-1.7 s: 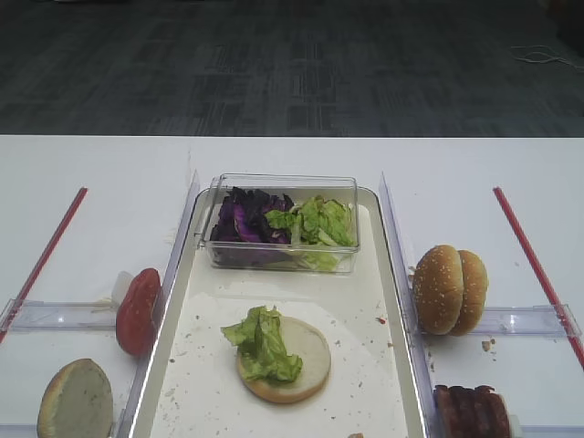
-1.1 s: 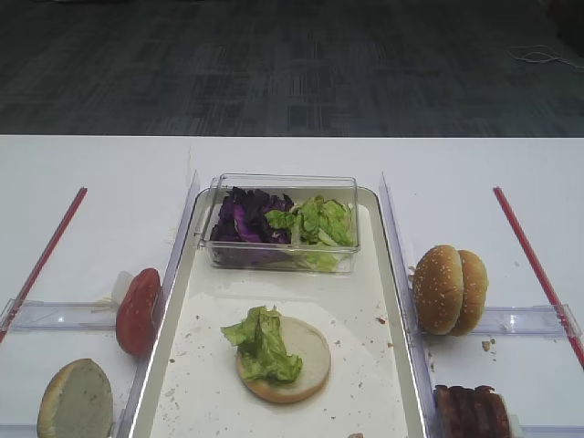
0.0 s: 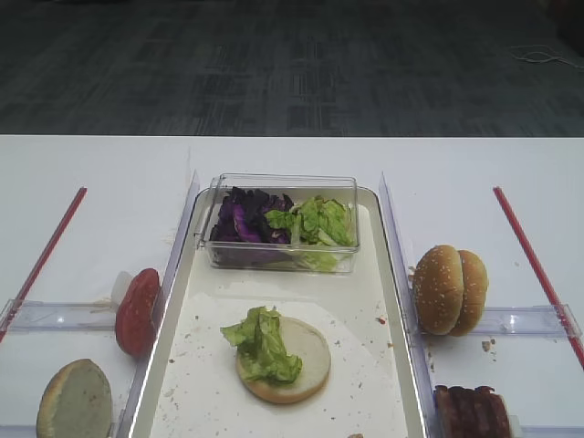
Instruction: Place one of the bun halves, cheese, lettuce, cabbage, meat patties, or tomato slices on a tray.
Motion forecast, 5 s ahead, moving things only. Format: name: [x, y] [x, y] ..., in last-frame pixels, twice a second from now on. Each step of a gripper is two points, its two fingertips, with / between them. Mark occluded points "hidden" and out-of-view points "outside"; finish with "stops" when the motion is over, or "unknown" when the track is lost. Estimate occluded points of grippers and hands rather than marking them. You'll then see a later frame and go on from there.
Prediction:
robot's left gripper: outside outside outside outside/[0, 273] outside/[33, 282] [92, 296]/[146, 305] [116, 291]/[169, 298] [133, 306]/[183, 312] [139, 302]/[187, 309] [143, 311]/[188, 318] [144, 310]/[172, 316]

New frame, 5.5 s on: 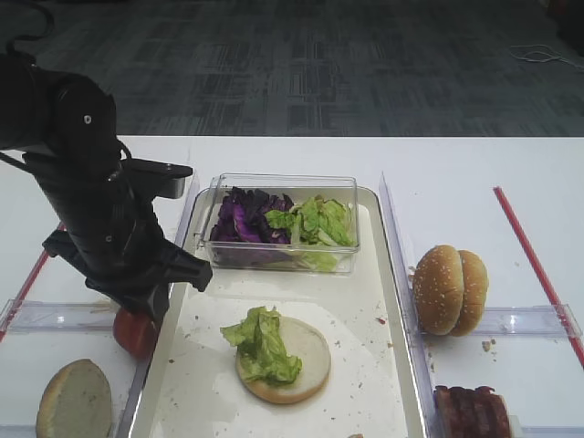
red tomato slices: [140, 316] [139, 315] [140, 303] [138, 280] [194, 263] [280, 253] [286, 267] [286, 294] [285, 323] [282, 345] [276, 347]
robot's left gripper: [148, 312]/[165, 316] [146, 311]/[155, 313] [147, 299]/[155, 301] [142, 265]/[150, 267] [155, 270]/[163, 272] [287, 245]/[294, 244] [294, 255]/[301, 254] [293, 309]/[299, 308] [290, 338]/[297, 338] [291, 338]/[297, 337] [281, 338]/[307, 334]

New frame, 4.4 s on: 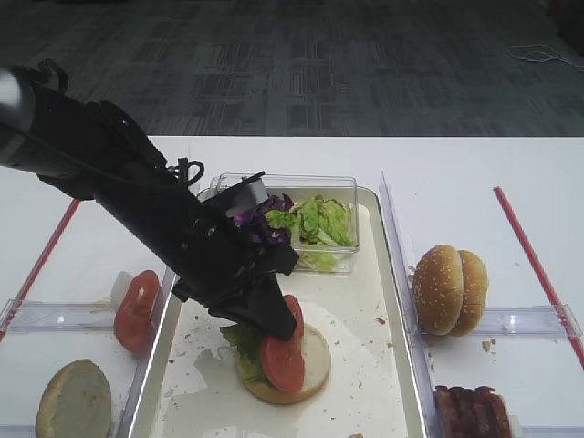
red tomato slices: [284, 344] [277, 346] [272, 348] stops
robot's left gripper: [291, 339]/[297, 338] [285, 338]/[303, 335] [275, 338]/[314, 331] [272, 335]/[316, 328] [248, 315]/[289, 304] [241, 294]/[282, 282] [238, 198]/[282, 184] [225, 167]/[271, 154] [131, 204]/[182, 211] [30, 212]/[87, 233] outside/[16, 213]

